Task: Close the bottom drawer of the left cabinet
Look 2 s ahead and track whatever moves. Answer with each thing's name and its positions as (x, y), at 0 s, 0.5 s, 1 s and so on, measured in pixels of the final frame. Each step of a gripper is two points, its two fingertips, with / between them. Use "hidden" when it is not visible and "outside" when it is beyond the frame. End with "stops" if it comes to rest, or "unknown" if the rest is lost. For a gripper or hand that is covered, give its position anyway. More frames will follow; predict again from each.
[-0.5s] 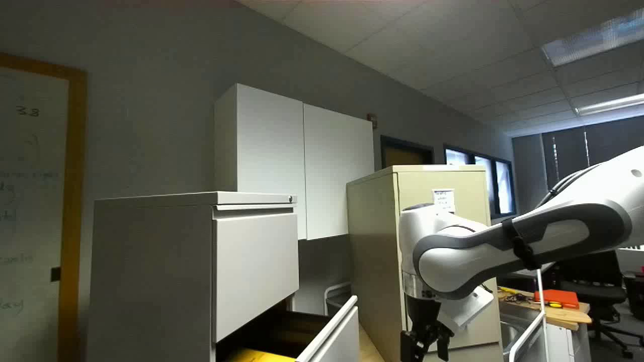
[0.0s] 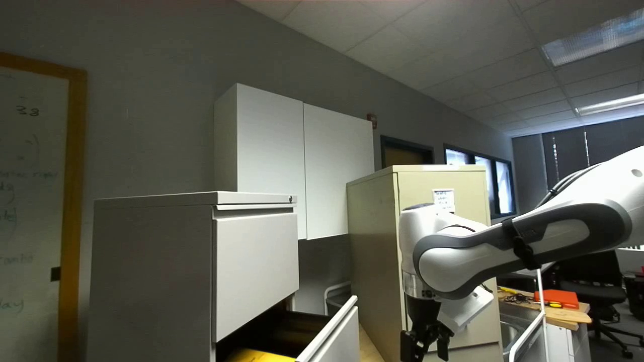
robot gripper: (408, 361)/(444, 360) (398, 361)/(428, 355) (380, 354)/(393, 346) (353, 331)/(350, 305) (333, 317)/(329, 294)

